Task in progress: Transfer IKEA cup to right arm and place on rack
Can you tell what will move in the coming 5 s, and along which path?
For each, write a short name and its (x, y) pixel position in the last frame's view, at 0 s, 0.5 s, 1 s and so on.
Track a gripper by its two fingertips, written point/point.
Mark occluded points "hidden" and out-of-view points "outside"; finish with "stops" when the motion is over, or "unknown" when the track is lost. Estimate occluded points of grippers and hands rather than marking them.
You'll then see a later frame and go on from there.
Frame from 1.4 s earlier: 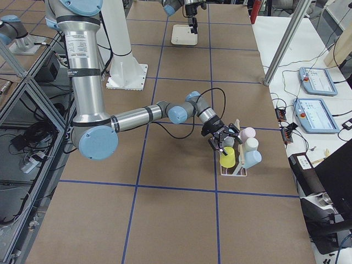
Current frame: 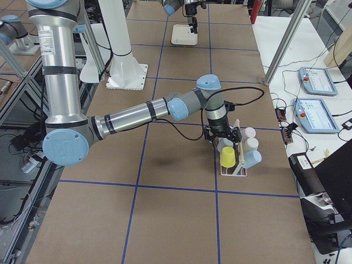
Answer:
robot's left gripper: (196, 34)/(193, 33) (196, 34)/(193, 33) (196, 34)/(193, 33) (196, 34)/(193, 33) (196, 34)/(193, 34) (199, 29)/(194, 31) (206, 12)/(201, 17) outside/(202, 6) outside outside outside
robot's right gripper: (216, 146)/(235, 148) (211, 148)/(221, 161) (205, 162)/(209, 178) (197, 175)/(201, 192) (194, 170)/(196, 189) (192, 171)/(195, 191) (192, 166)/(192, 185) (191, 165)/(191, 185) (191, 165)/(191, 185) (192, 164)/(193, 183) (190, 156)/(190, 174)

